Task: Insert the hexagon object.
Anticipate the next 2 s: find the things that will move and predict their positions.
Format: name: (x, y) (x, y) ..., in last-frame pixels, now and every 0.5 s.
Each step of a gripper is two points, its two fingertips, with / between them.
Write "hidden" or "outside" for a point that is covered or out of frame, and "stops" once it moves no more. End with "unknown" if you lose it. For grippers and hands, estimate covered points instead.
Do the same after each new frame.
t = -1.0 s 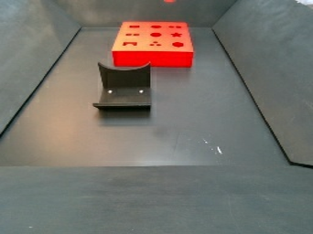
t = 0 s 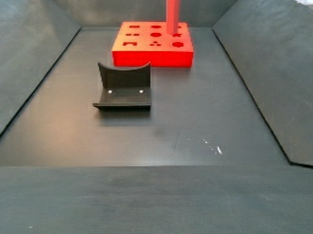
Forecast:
red hexagonal peg: (173, 16) (174, 20) (177, 23) (180, 23) (177, 23)
robot gripper: outside outside (170, 2)/(186, 3) (174, 3)/(189, 4) (171, 8)/(186, 9)

